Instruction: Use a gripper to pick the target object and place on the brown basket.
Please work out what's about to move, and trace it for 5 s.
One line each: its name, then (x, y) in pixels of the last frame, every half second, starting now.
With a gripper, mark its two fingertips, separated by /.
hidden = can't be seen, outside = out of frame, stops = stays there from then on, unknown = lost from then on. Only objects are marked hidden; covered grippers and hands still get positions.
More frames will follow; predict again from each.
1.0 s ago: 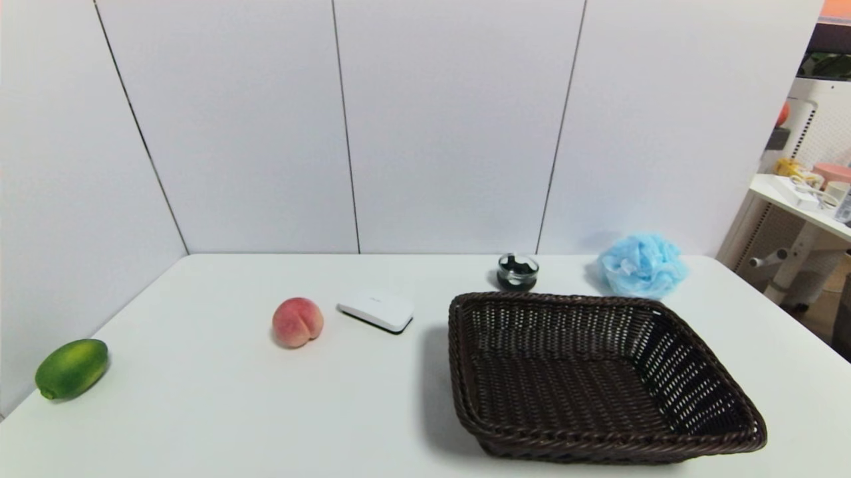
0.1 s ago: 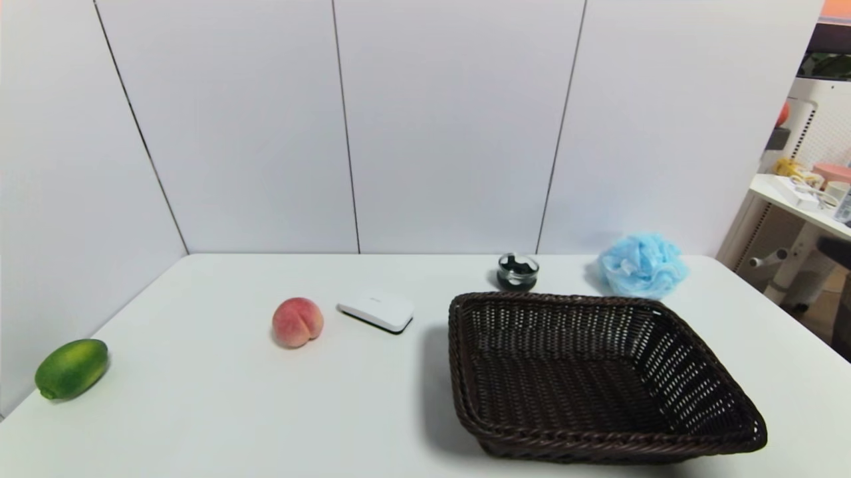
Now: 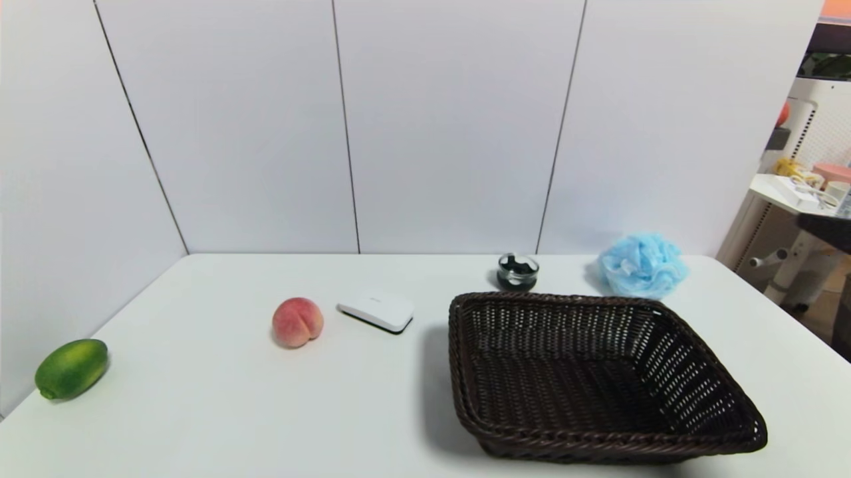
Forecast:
blue mesh bath sponge: (644, 267) (644, 267) (644, 267) (644, 267) (649, 270) (656, 275) (661, 278) (665, 281) (666, 284) (673, 282) (696, 237)
robot's right gripper: (802, 217)/outside (684, 180)/(752, 178) (635, 224)/(687, 214) (621, 251)/(670, 244) (618, 246)/(667, 240) (636, 260)/(691, 255) (638, 263)/(694, 258) (638, 272)/(694, 268) (646, 279)/(686, 276) (667, 273)/(679, 272) (692, 223)/(704, 222)

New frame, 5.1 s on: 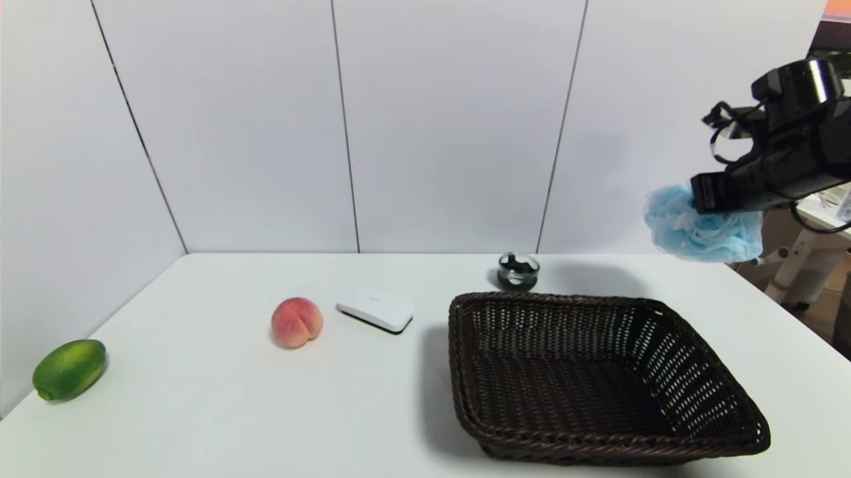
blue mesh bath sponge: (703, 222) (722, 235) (698, 293) (640, 350) (591, 379) (578, 380) stops
robot's right gripper: (702, 203)/(714, 201) (723, 186)/(737, 184) (692, 268)/(704, 265) (638, 316)/(652, 312) (610, 327)/(655, 311) (606, 322)/(664, 302) (657, 301)/(725, 286) (813, 391)/outside outside outside outside

